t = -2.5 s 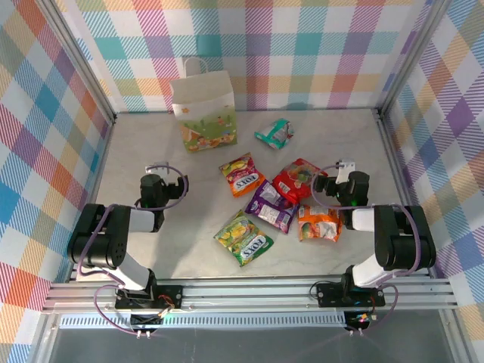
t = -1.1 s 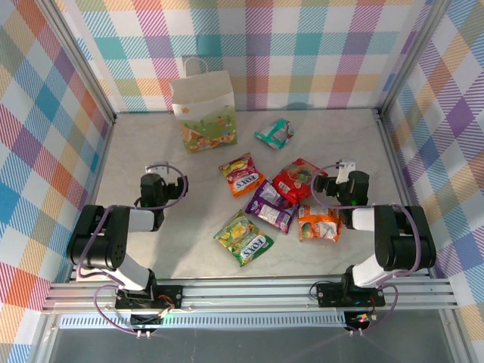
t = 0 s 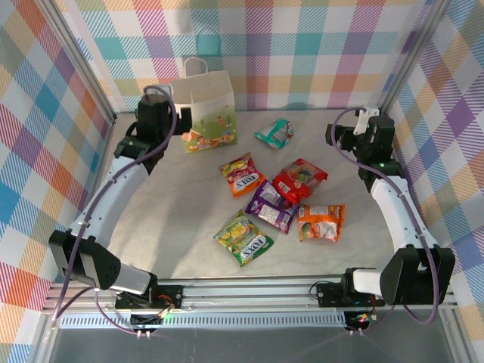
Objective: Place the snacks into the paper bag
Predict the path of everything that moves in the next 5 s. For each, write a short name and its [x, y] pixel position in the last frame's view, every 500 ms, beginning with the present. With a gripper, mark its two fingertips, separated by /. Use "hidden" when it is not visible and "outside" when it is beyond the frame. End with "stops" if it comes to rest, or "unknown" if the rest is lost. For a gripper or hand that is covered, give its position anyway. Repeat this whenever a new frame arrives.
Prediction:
printed paper bag: [205, 112] [205, 112] [205, 112] [205, 112] [205, 112] [206, 112] [202, 117] [194, 131] [186, 149] [185, 175] [187, 185]
robot's left gripper: [151, 112]/[181, 111] [151, 87]/[175, 84] [154, 92]/[172, 86] [163, 97]/[178, 92] [168, 98]/[176, 95] [173, 97]/[173, 97] [169, 99]/[169, 99] [161, 109]/[161, 109] [152, 135]/[152, 135] [146, 162]/[146, 162] [145, 172]/[151, 169]
robot's right gripper: [332, 127]/[361, 129] [316, 131]/[344, 130] [302, 138]/[330, 134] [295, 145]/[323, 140] [293, 149]/[320, 144] [293, 151]/[320, 146] [293, 155]/[320, 150] [295, 155]/[322, 149] [298, 159]/[326, 154] [296, 160]/[324, 156] [294, 163]/[321, 159]

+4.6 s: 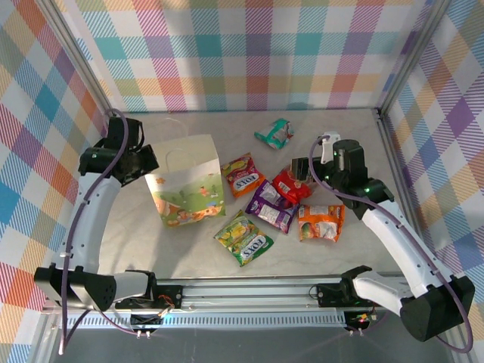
printed paper bag: [185, 180] [187, 186] [186, 188] [186, 188] [186, 188] [186, 187] [186, 187] [187, 186] [187, 181] [188, 169] [186, 170]
robot's left gripper: [146, 164]/[146, 164] [144, 172]/[153, 168] [133, 168]/[151, 164] [140, 157]/[160, 160] [150, 150]/[171, 157] [161, 146]/[179, 155] [165, 153]/[179, 161] [171, 156]/[174, 159] [170, 156]/[170, 156] [163, 153]/[163, 153] [162, 157]/[163, 157]

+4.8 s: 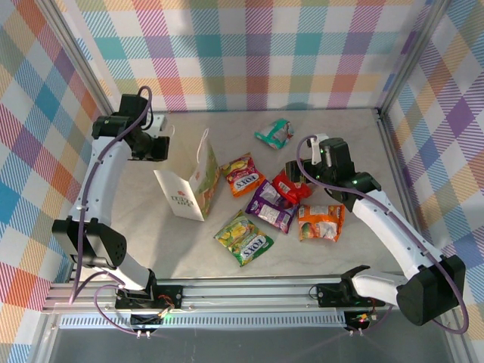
printed paper bag: [187, 171] [186, 169] [175, 171] [175, 168] [178, 168] [181, 166] [178, 166] [168, 176] [179, 170] [184, 170] [187, 169]
robot's left gripper: [163, 156]/[163, 156] [158, 158]/[159, 158] [147, 160]/[148, 160] [151, 158]/[151, 158] [158, 158]/[159, 158] [155, 160]/[164, 158] [145, 150]/[159, 149] [151, 154]/[155, 154] [160, 154]/[160, 154] [166, 157]/[170, 156] [158, 157]/[171, 155]

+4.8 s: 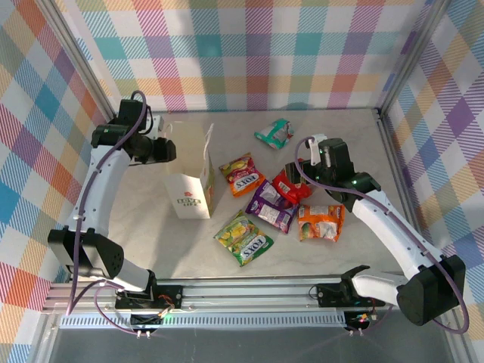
robot's left gripper: [161, 157]/[172, 155] [158, 156]/[172, 155] [156, 149]/[171, 147] [157, 141]/[169, 139] [155, 140]/[159, 138] [150, 151]/[153, 149] [151, 153]/[154, 151] [151, 152]/[154, 150] [151, 153]/[155, 152] stops
robot's right gripper: [291, 167]/[318, 161] [290, 167]/[317, 161] [290, 167]/[317, 161] [291, 167]/[318, 161] [291, 167]/[319, 161] [290, 170]/[318, 163] [291, 176]/[318, 175] [306, 174]/[327, 186] [303, 177]/[320, 194] [299, 177]/[315, 194] [297, 177]/[311, 195]

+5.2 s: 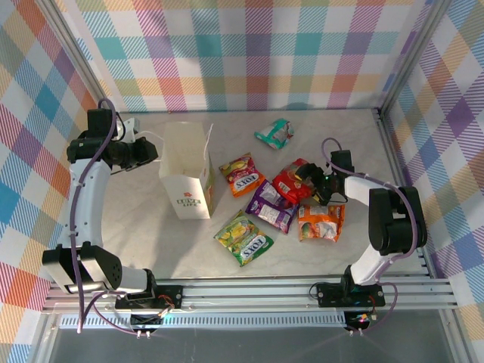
red snack packet: [298, 181] [298, 181] [298, 180] [297, 179] [297, 178] [296, 165] [295, 151] [288, 132] [263, 117] [214, 116] [185, 116]
robot's left gripper: [152, 156]/[155, 155] [152, 157]/[155, 156] [151, 158]/[155, 156] [151, 159]/[155, 158] [151, 159]/[155, 158] [151, 159]/[155, 158] [152, 157]/[157, 155] [150, 153]/[156, 149] [146, 148]/[150, 146] [146, 151]/[149, 150] [145, 155]/[148, 153]
robot's right gripper: [296, 176]/[310, 194] [296, 176]/[309, 194] [285, 177]/[300, 194] [288, 178]/[297, 189] [295, 179]/[300, 184] [301, 178]/[305, 181] [298, 158]/[302, 160] [288, 141]/[292, 141] [268, 124]/[272, 123] [218, 121]/[222, 119] [188, 126]/[192, 125]

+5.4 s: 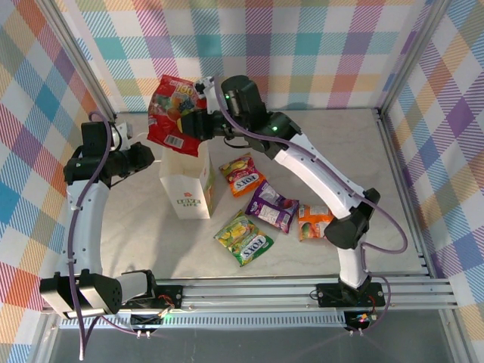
red snack packet: [177, 116] [176, 118] [178, 122] [182, 129] [182, 133] [178, 131] [181, 136] [184, 139] [187, 146] [189, 158] [190, 170]
robot's right gripper: [179, 124]/[182, 123] [177, 125]/[180, 124] [179, 131]/[182, 130] [183, 137]/[187, 135] [184, 142]/[188, 141] [178, 138]/[182, 137] [180, 139]/[183, 138] [185, 146]/[188, 145] [190, 155]/[193, 153] [184, 150]/[190, 147] [181, 150]/[191, 144]

